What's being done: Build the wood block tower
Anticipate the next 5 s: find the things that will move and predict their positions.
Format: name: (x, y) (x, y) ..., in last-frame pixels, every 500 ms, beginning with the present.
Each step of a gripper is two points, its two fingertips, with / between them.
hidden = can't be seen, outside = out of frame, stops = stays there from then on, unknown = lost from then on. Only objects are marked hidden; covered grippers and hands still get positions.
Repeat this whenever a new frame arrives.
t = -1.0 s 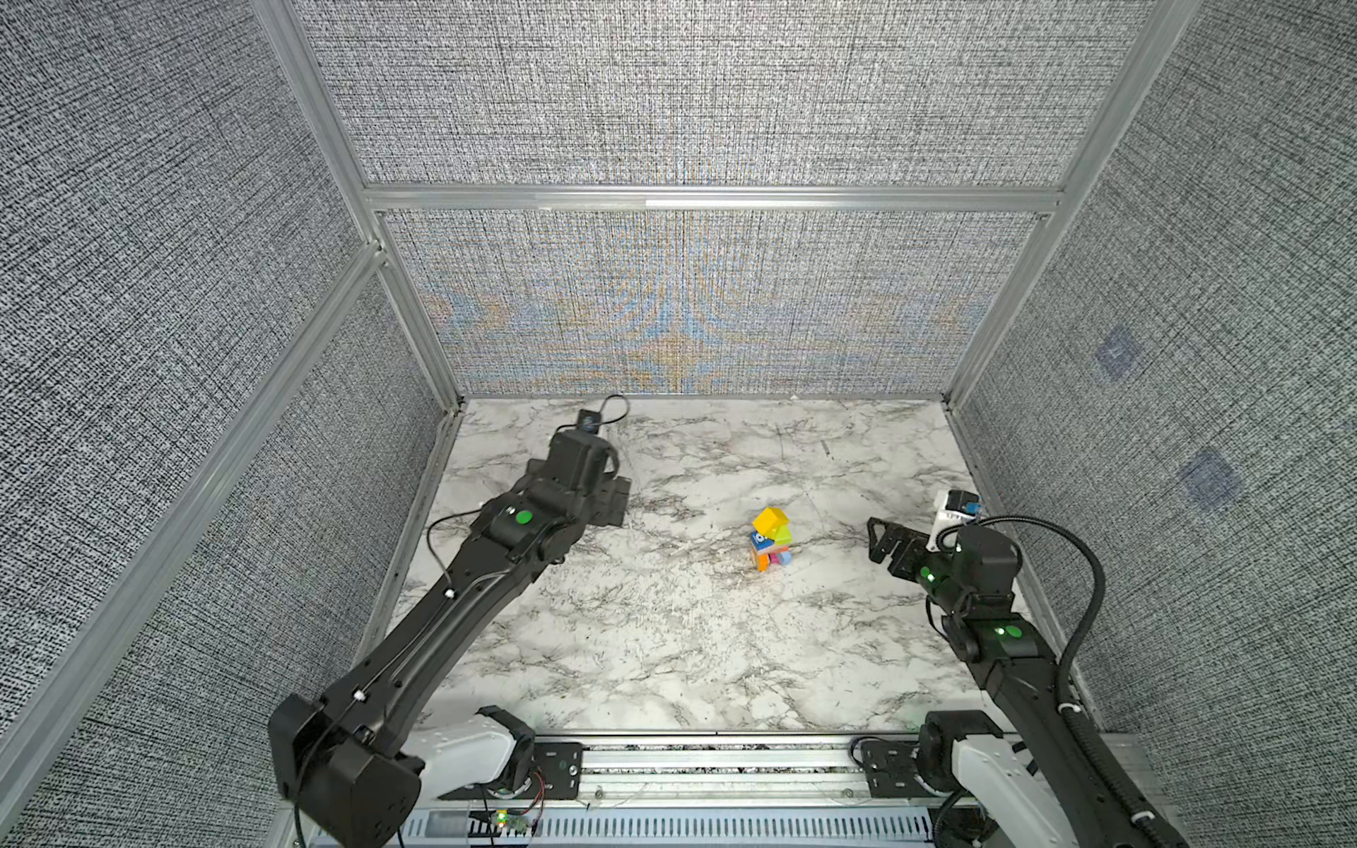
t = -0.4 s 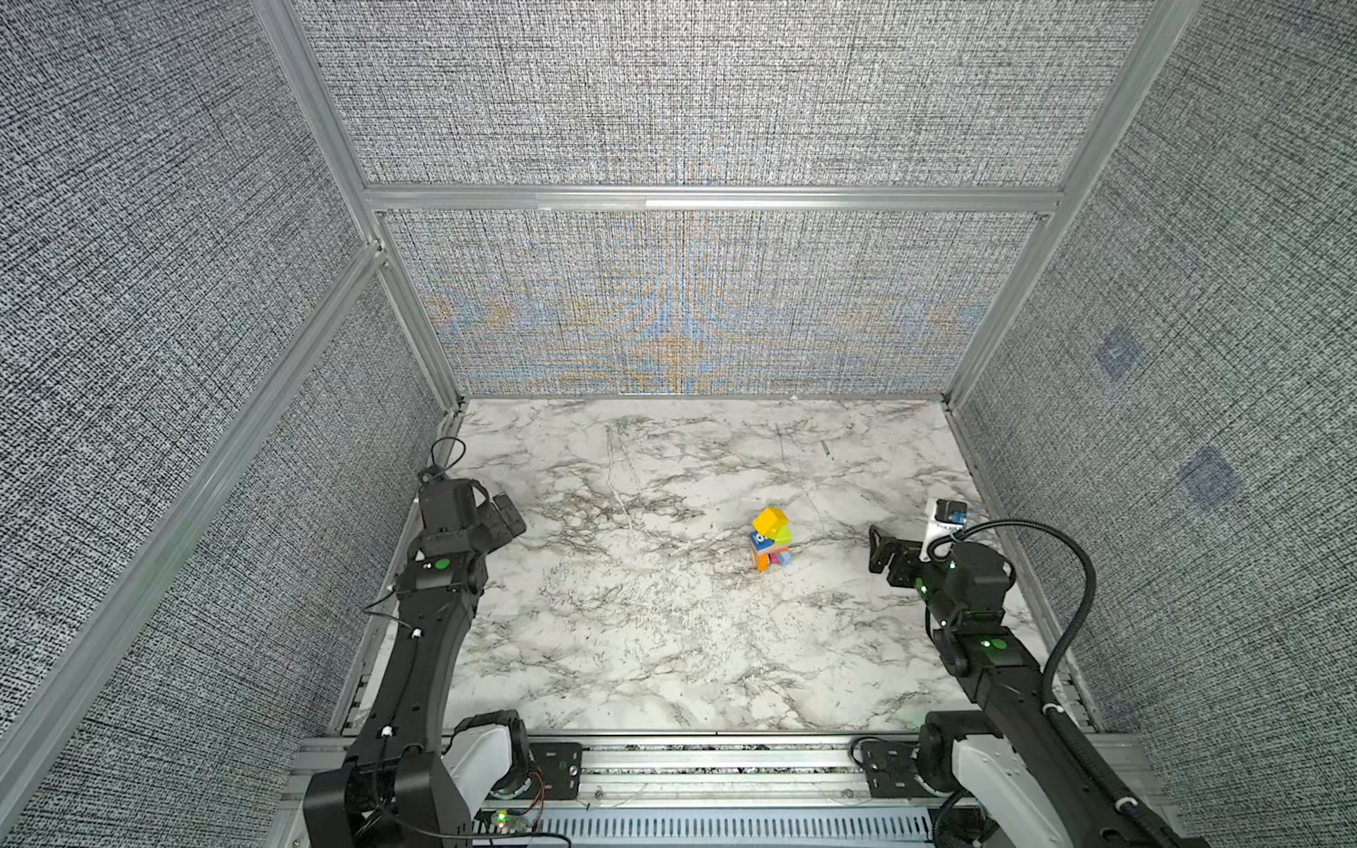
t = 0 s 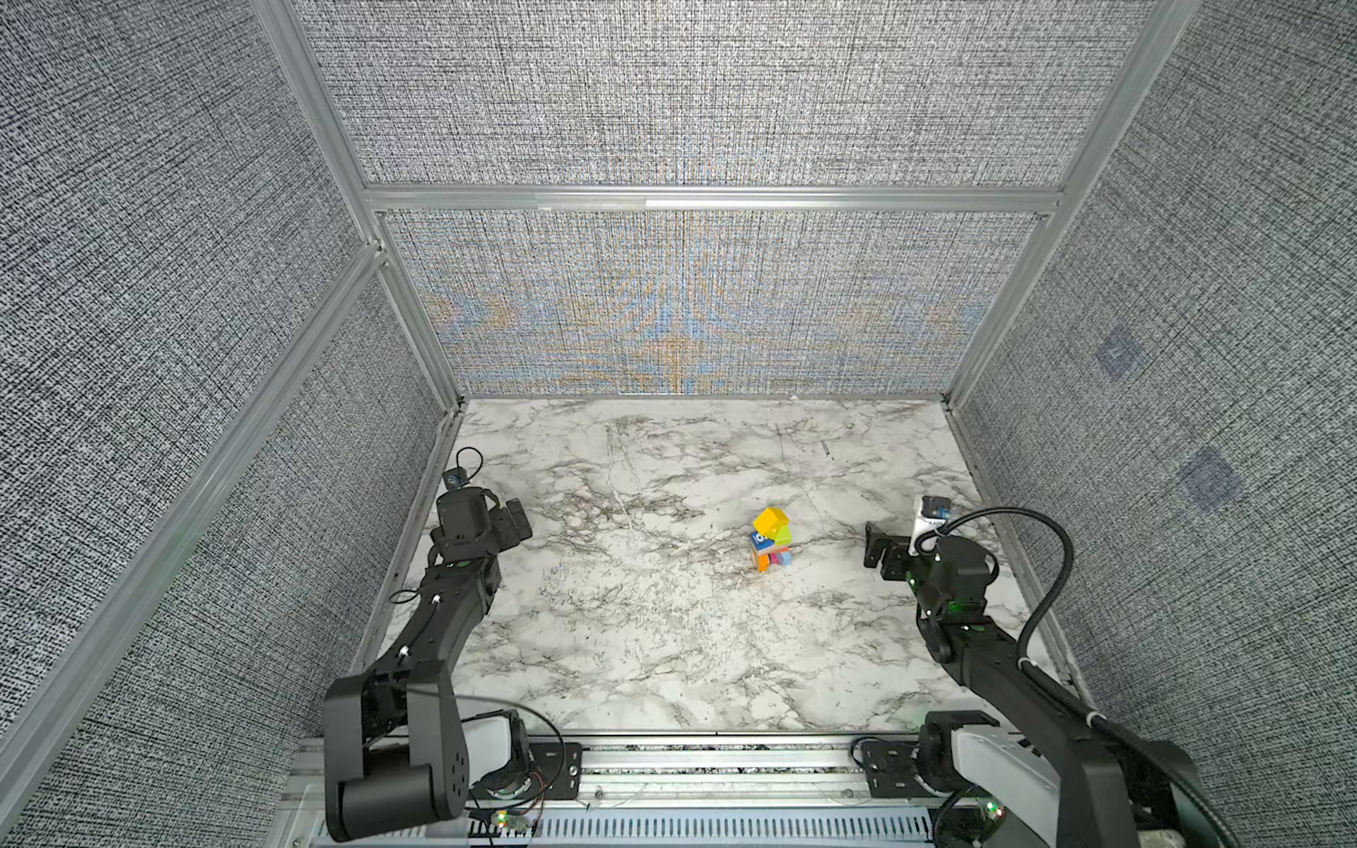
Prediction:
robot's left gripper: (460, 529)/(513, 509) (479, 523)/(531, 511) (486, 505)/(539, 499) (501, 508)/(552, 506) (501, 507)/(553, 506) (503, 507)/(554, 507) (503, 507)/(554, 507) (504, 507)/(555, 507) (504, 507)/(555, 507) (498, 536)/(550, 532) (500, 505)/(551, 504)
robot's right gripper: (868, 525)/(922, 529) (871, 543)/(924, 549) (855, 509)/(907, 508) (846, 511)/(897, 509) (846, 512)/(896, 509) (846, 513)/(896, 510) (846, 513)/(896, 510) (846, 513)/(896, 510) (845, 513)/(896, 510) (853, 540)/(904, 540) (846, 509)/(896, 506)

